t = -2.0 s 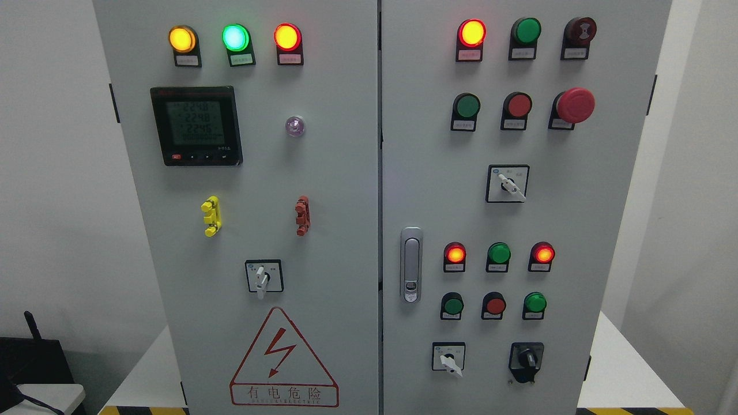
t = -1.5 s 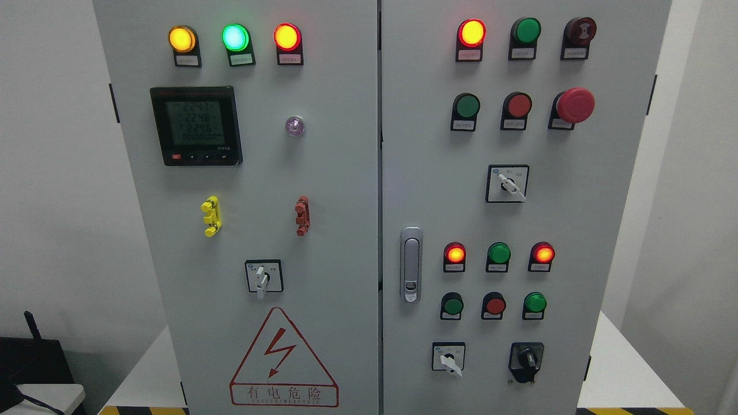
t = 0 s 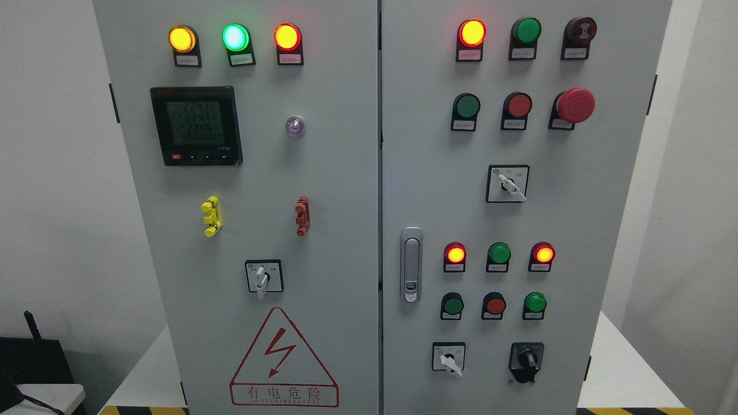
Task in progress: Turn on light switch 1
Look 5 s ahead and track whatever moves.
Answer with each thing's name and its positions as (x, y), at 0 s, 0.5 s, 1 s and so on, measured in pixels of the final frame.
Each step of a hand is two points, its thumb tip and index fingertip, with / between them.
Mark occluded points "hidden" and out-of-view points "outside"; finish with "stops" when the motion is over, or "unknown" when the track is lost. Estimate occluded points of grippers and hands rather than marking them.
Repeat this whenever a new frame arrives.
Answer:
five-fingered robot hand: outside outside outside outside outside outside (52, 357)/(87, 348) (126, 336)/(152, 336) (169, 316)/(184, 320) (202, 303)/(203, 311) (228, 294)/(219, 304)

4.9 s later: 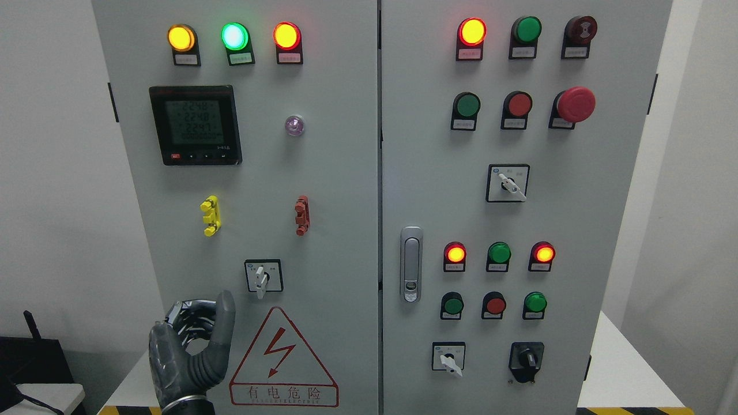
five-fingered robot hand: (226, 294)/(217, 304) (239, 293)/(227, 304) (253, 292)/(238, 303) (260, 288)/(245, 300) (261, 285)/(247, 298) (264, 281)/(251, 295) (268, 278)/(255, 291) (270, 277)/(256, 290) stops

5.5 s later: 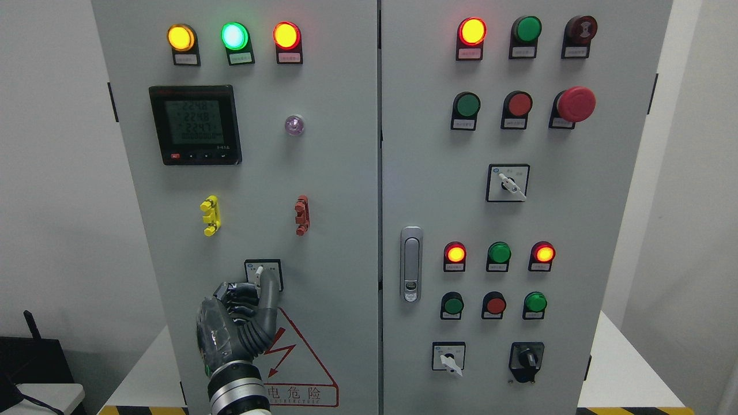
five-fingered robot hand: (270, 272)/(258, 287) (268, 272)/(258, 287) (266, 271)/(258, 286) (265, 271)/(257, 286) (261, 272)/(252, 284) (256, 271)/(249, 284) (258, 269)/(250, 285) (263, 269)/(251, 286) (265, 274)/(251, 292) (263, 283)/(250, 301) (251, 314)/(240, 327)

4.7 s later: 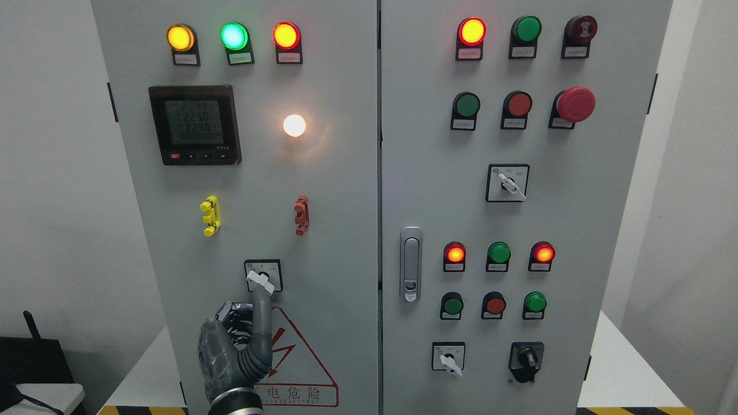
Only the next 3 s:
five-fingered robot hand: (261, 289)/(249, 307) (243, 332)/(233, 342) outside outside outside outside outside

